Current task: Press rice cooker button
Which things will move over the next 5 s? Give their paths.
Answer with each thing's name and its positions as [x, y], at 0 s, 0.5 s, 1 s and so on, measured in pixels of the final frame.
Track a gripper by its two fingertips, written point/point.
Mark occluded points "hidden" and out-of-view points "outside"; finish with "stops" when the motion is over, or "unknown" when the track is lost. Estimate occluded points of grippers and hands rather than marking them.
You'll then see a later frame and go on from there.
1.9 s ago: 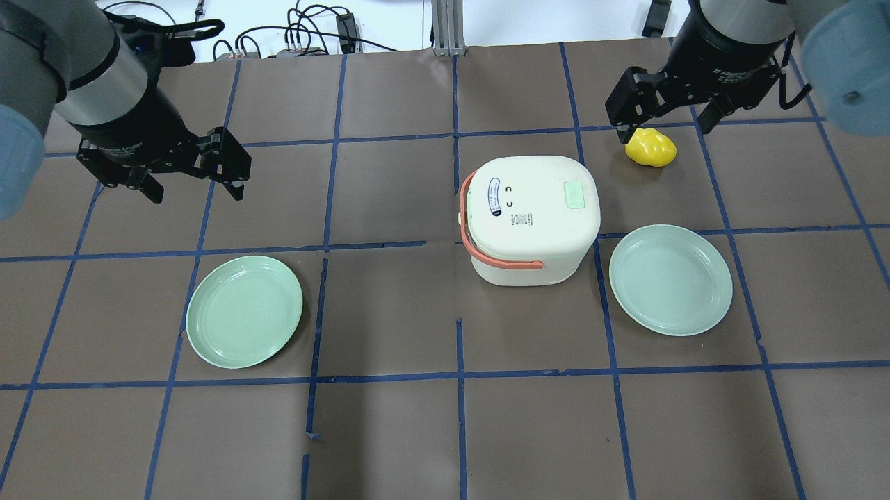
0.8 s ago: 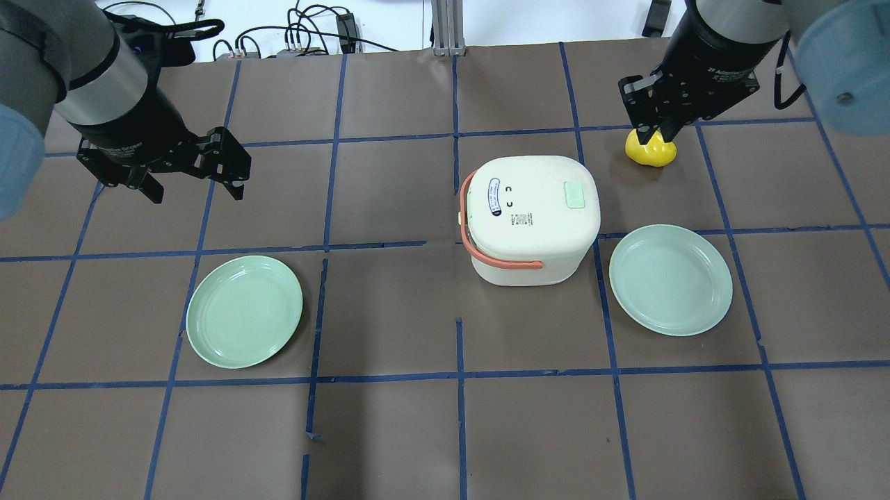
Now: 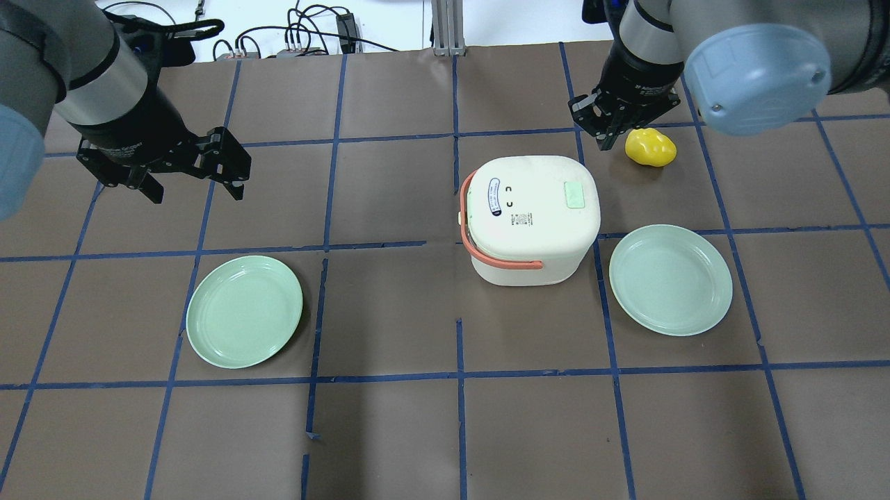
robot's right gripper: [604, 144]/[604, 144] [589, 155]/[589, 155] [582, 174]/[582, 174] [578, 181]/[578, 181] [576, 186]/[576, 186] [575, 187]/[575, 187] [574, 187]/[574, 187] [574, 185]/[574, 185] [575, 179]/[575, 179] [580, 173]/[580, 173] [589, 162]/[590, 162]

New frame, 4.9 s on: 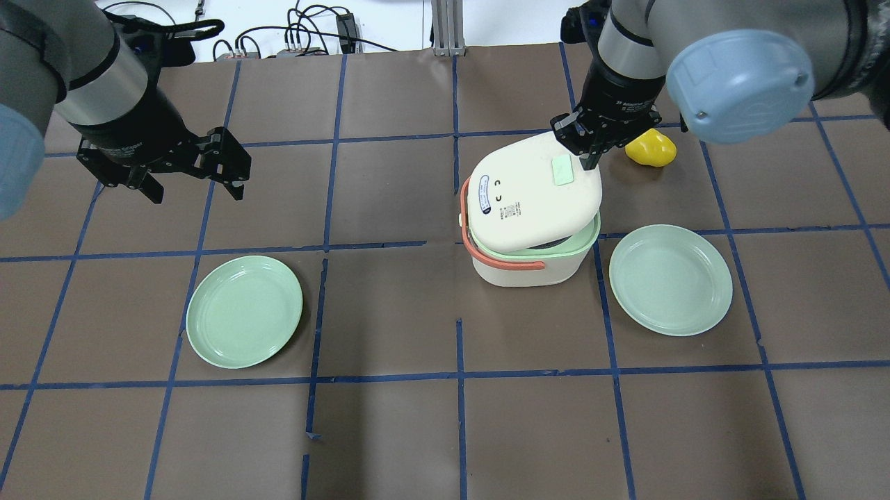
robot's right gripper: [587, 164]/[588, 164] [601, 152]/[601, 152] [616, 137]/[617, 137] [622, 115]/[650, 111] [617, 112]/[694, 105] [612, 114]/[690, 112] [611, 117]/[685, 115] [612, 109]/[687, 105] [608, 133]/[680, 129] [611, 141]/[683, 137] [612, 139]/[684, 135]

